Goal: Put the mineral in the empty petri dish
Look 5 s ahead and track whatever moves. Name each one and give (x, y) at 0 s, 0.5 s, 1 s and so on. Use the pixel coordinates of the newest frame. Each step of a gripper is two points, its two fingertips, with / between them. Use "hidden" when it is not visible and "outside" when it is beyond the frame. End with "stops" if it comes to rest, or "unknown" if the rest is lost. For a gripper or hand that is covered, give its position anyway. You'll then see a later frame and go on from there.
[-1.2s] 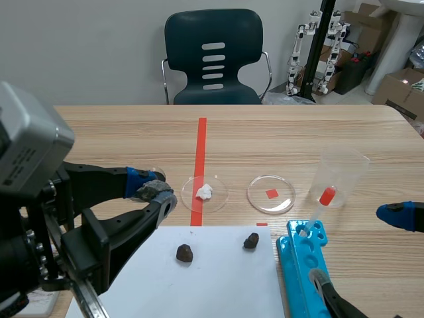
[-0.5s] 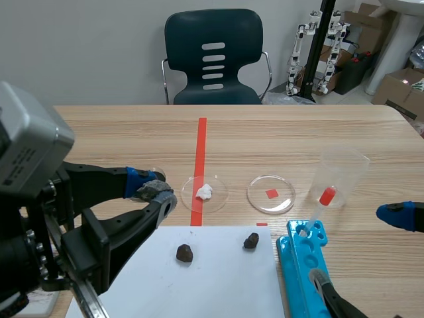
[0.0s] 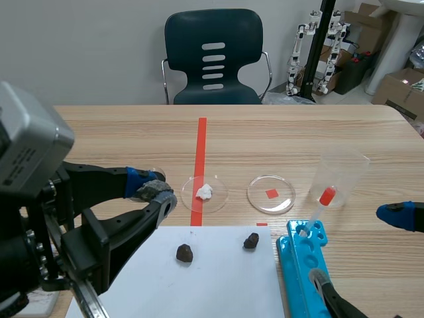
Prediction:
gray mineral rock: (154, 191) (136, 200) hidden hidden hidden hidden hidden hidden hidden hidden hidden
robot's left gripper: (152, 184)/(162, 195) (134, 197)/(144, 202) (95, 138)/(104, 140) (85, 151)/(93, 152) (83, 172)/(91, 173) (81, 180)/(89, 180) (75, 180)/(94, 181) (45, 159)/(93, 161) (48, 157)/(96, 164) stops

